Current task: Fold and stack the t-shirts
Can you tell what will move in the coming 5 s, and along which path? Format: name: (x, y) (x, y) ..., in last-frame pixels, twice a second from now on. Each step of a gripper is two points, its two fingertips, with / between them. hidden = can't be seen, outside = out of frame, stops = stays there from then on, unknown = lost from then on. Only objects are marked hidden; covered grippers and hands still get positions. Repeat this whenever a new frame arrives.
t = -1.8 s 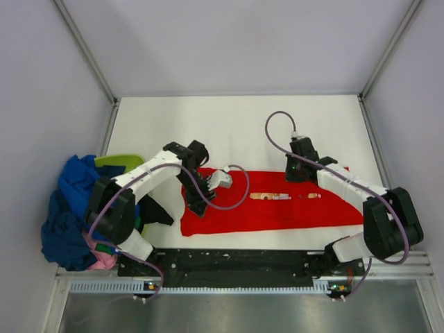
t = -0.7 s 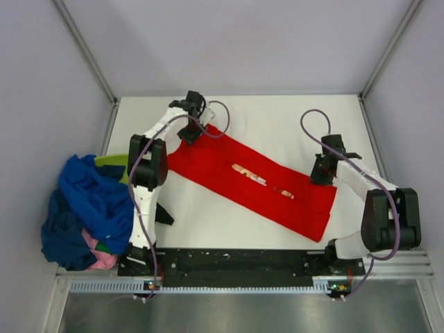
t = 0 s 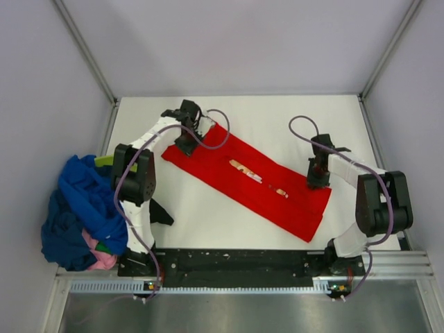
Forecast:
red t-shirt: (248, 180) (238, 181) (226, 183) stops
robot's left gripper: (186, 154)/(189, 157) (180, 139)/(182, 142) (179, 132)/(185, 138) (194, 146)/(198, 156) (193, 149)/(195, 152) (193, 152)/(193, 152) (187, 147)/(193, 156) (193, 148)/(195, 153) (193, 151)/(193, 151) (190, 156)/(190, 156) (188, 158)/(193, 165)
robot's right gripper: (311, 188)/(313, 189) (285, 195)/(286, 195) (256, 215)/(259, 215) (262, 195)/(272, 196) (269, 204)/(279, 204) (270, 205)/(279, 205) (270, 205)/(279, 205) (270, 205)/(279, 205) (270, 205)/(279, 205) (270, 205)/(279, 205) (269, 210)/(279, 209)

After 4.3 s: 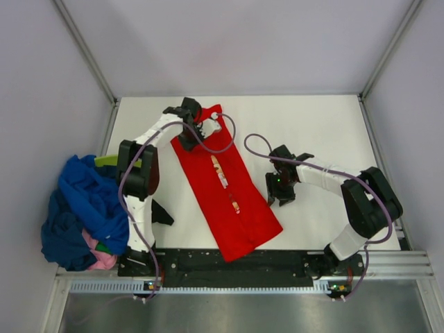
red t-shirt: (223, 183) (224, 184) (223, 181) (220, 175) (216, 171) (216, 171) (216, 171) (216, 170) (216, 166) (215, 154) (214, 147)
robot's left gripper: (191, 152)/(191, 152) (188, 158)/(192, 164) (186, 161)/(191, 168) (185, 144)/(191, 149) (189, 147)/(195, 156) (196, 208)/(195, 222) (195, 228)/(192, 241) (193, 235)/(188, 247) (188, 233)/(188, 233) (189, 183)/(189, 183) (186, 154)/(186, 154)
robot's right gripper: (270, 205)/(279, 205) (269, 206)/(279, 205) (269, 217)/(276, 216) (252, 227)/(254, 227) (245, 209)/(256, 201) (248, 228)/(247, 205) (253, 240)/(247, 225) (251, 242)/(246, 231) (246, 231)/(246, 230) (241, 185)/(241, 185) (238, 154)/(238, 154)

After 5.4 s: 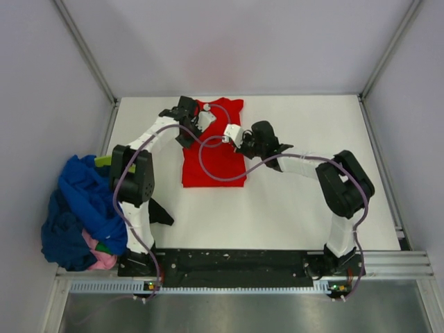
red t-shirt: (213, 144) (213, 142) (213, 142) (213, 142) (213, 142) (216, 152) (218, 190) (219, 182) (220, 172) (220, 166) (220, 166)
robot's left gripper: (187, 146)/(187, 146) (186, 143)/(186, 143) (178, 133)/(183, 138) (185, 173)/(187, 185) (188, 182)/(189, 185) (185, 191)/(185, 191) (179, 215)/(179, 215) (184, 174)/(184, 174) (189, 149)/(189, 149) (189, 136)/(194, 141) (187, 141)/(196, 145)
robot's right gripper: (238, 146)/(238, 146) (238, 142)/(238, 142) (241, 146)/(246, 134) (238, 189)/(236, 174) (239, 177)/(239, 177) (240, 189)/(240, 188) (245, 224)/(245, 224) (248, 177)/(248, 177) (249, 156)/(249, 155) (254, 150)/(258, 145) (251, 147)/(266, 149)

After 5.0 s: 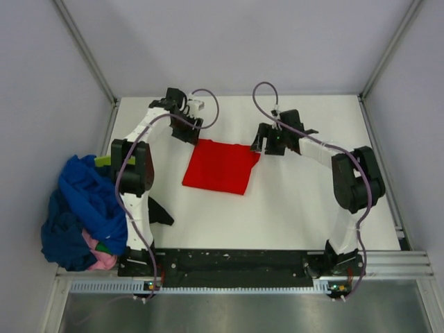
red t-shirt: (220, 166) (218, 164) (217, 160) (216, 158) (216, 158) (217, 158) (216, 156) (205, 148) (181, 134) (174, 132) (173, 132)
robot's left gripper: (188, 141)/(198, 145) (194, 147)/(199, 148) (193, 143)/(193, 143) (185, 141)/(193, 141) (185, 137)/(193, 138) (189, 138)/(194, 139) (192, 139)/(192, 139) (182, 129)/(182, 129) (155, 116)/(155, 116) (136, 109)/(150, 117) (200, 118)/(200, 118)
robot's right gripper: (250, 150)/(264, 152) (240, 147)/(245, 150) (240, 143)/(241, 144) (245, 135)/(253, 141) (237, 129)/(245, 136) (236, 133)/(236, 133) (235, 127)/(238, 130) (237, 121)/(250, 127) (246, 128)/(262, 129) (251, 136)/(268, 135) (257, 144)/(274, 142)

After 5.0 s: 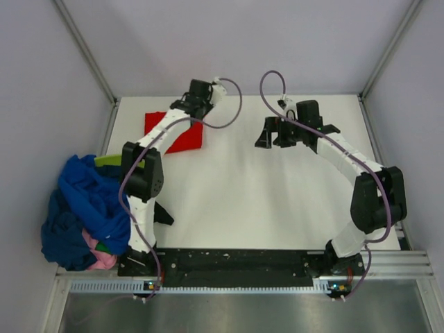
red t-shirt: (173, 132) (171, 130) (148, 129) (146, 130) (146, 130) (146, 130) (144, 128) (142, 123) (140, 119) stops
robot's left gripper: (194, 113)/(194, 113) (199, 136)/(199, 136) (176, 134)/(176, 134) (169, 139)/(169, 139) (179, 142)/(179, 142) (147, 150)/(147, 150) (150, 153)/(150, 153) (145, 137)/(145, 137) (164, 139)/(166, 142) (176, 160)/(188, 178) (160, 180)/(178, 193)
robot's right gripper: (256, 145)/(273, 143) (262, 145)/(281, 142) (264, 146)/(283, 142) (265, 146)/(284, 141) (266, 147)/(285, 142) (266, 149)/(286, 144) (267, 150)/(287, 145) (268, 150)/(288, 145) (269, 150)/(289, 145) (287, 151)/(310, 151) (297, 165)/(321, 169)

